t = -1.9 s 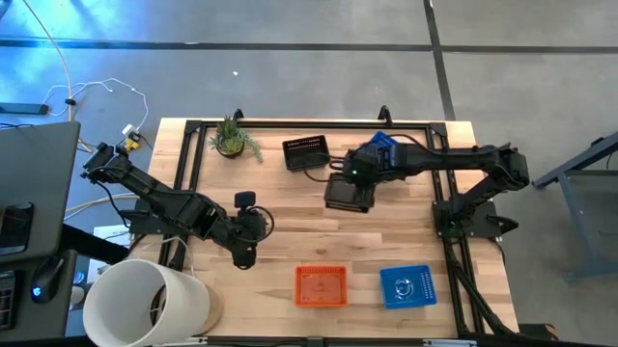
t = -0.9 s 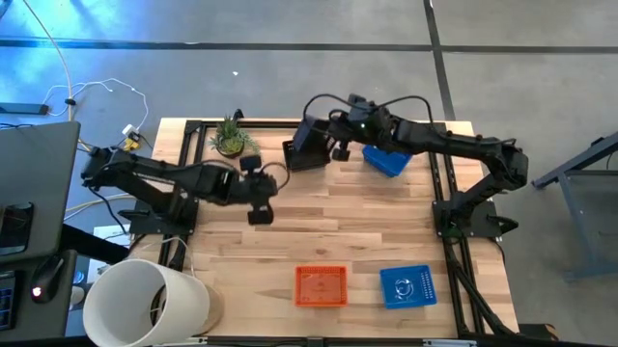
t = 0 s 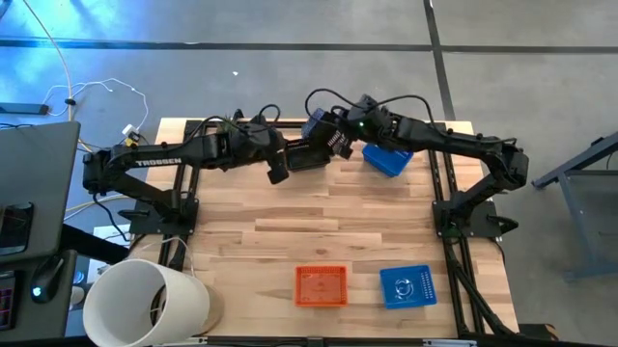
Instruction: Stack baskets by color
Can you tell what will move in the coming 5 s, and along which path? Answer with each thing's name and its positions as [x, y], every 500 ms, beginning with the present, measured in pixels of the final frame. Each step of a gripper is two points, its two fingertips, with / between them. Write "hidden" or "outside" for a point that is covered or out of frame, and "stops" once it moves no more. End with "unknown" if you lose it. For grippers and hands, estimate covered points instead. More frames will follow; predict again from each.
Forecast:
black plastic basket: [323, 132] [337, 164] [334, 187] [331, 195] [330, 200] [328, 204] [325, 200] [323, 197] [317, 188] [309, 161] [308, 148]
robot's left gripper: [288, 141]/[291, 148] [294, 158]/[295, 166] [302, 191]/[300, 200] [308, 197]/[305, 205] [312, 197]/[309, 205] [308, 200]/[305, 208] [303, 203]/[301, 209] [302, 203]/[302, 204] [298, 198]/[298, 198] [296, 178]/[296, 178] [299, 163]/[299, 163]
robot's right gripper: [338, 121]/[338, 121] [346, 153]/[346, 153] [342, 178]/[342, 178] [339, 186]/[339, 186] [338, 190]/[338, 190] [335, 197]/[335, 197] [328, 191]/[328, 191] [331, 190]/[331, 190] [330, 185]/[332, 182] [331, 166]/[334, 160] [338, 142]/[343, 136]

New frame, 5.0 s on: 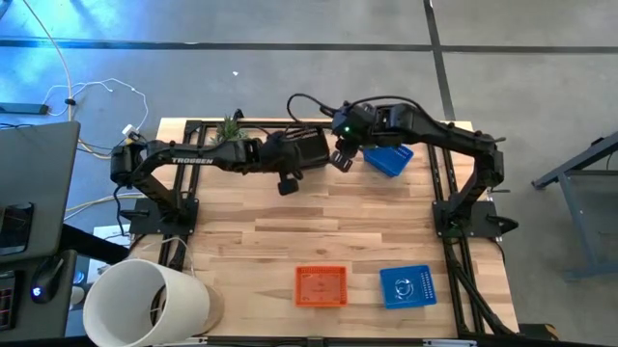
robot's left gripper: [299, 163]/[299, 163] [299, 157]/[299, 157] [298, 156]/[298, 156] [301, 161]/[301, 161] [300, 163]/[300, 163] [300, 161]/[301, 166] [301, 162]/[302, 169] [307, 162]/[308, 169] [301, 171]/[302, 178] stops
robot's right gripper: [338, 142]/[343, 136] [343, 136]/[348, 130] [343, 136]/[348, 130] [343, 136]/[348, 130] [344, 136]/[348, 130] [356, 148]/[360, 142] [369, 184]/[372, 177] [378, 207]/[381, 200] [394, 238]/[396, 231] [395, 265]/[395, 258] [390, 273]/[390, 265]

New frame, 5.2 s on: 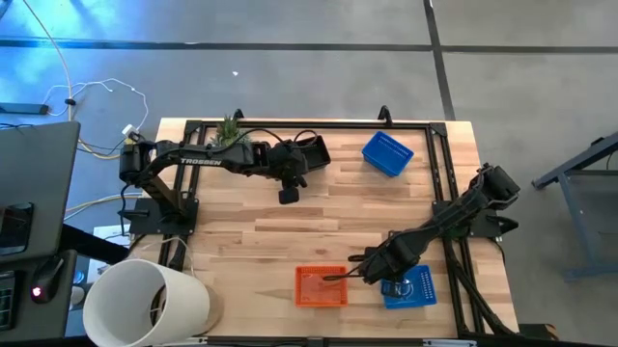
blue plastic basket: [408, 286] [408, 285] [406, 283] [397, 268] [386, 229] [381, 178] [387, 151] [390, 148] [390, 151] stops
robot's left gripper: [302, 173]/[302, 180] [302, 173]/[302, 180] [300, 174]/[300, 181] [298, 176]/[298, 183] [300, 188]/[300, 195] [301, 194]/[300, 202] stops
robot's right gripper: [392, 274]/[393, 266] [404, 271]/[405, 266] [406, 266]/[406, 266] [399, 257]/[399, 257] [391, 217]/[391, 217] [382, 164]/[382, 164] [396, 131]/[396, 131] [394, 137]/[394, 137] [396, 141]/[396, 141] stops

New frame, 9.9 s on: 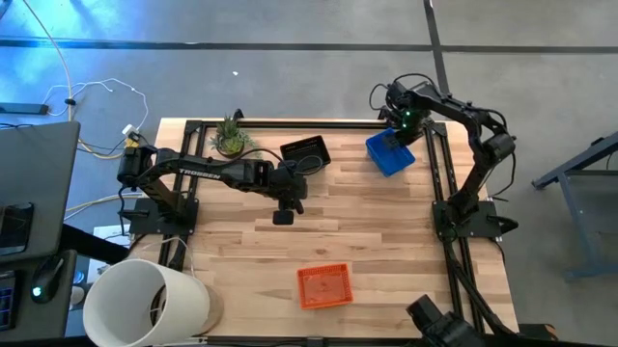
robot's right gripper: [401, 149]/[406, 146] [397, 147]/[402, 144] [373, 162]/[378, 158] [367, 168]/[371, 165] [368, 176]/[373, 172] [381, 173]/[385, 169] [391, 177]/[396, 173] [392, 193]/[396, 188] [391, 202]/[394, 196] [411, 207]/[414, 201] [407, 192]/[412, 189]

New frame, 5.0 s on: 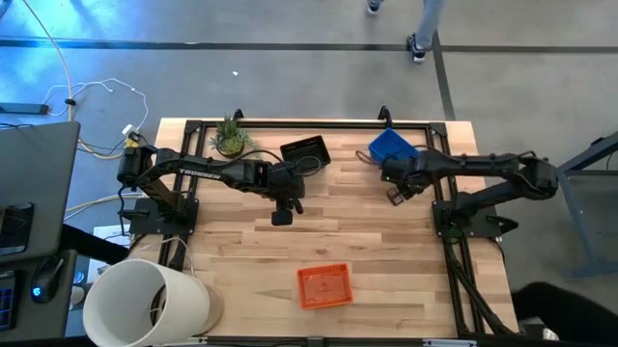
blue plastic basket: [394, 151] [394, 151] [389, 149] [385, 147] [380, 145] [380, 144] [380, 144] [385, 141] [390, 138] stops
blue plastic basket: [394, 152] [394, 152] [389, 150] [385, 148] [380, 147] [380, 146] [380, 146] [385, 143] [390, 140] stops
robot's right gripper: [407, 192]/[412, 189] [409, 173]/[415, 171] [412, 159]/[418, 158] [405, 153]/[411, 151] [392, 159]/[398, 157] [369, 163]/[375, 161] [370, 172]/[375, 169] [388, 164]/[393, 161] [397, 156]/[403, 154] [388, 164]/[394, 162] [378, 170]/[384, 167]

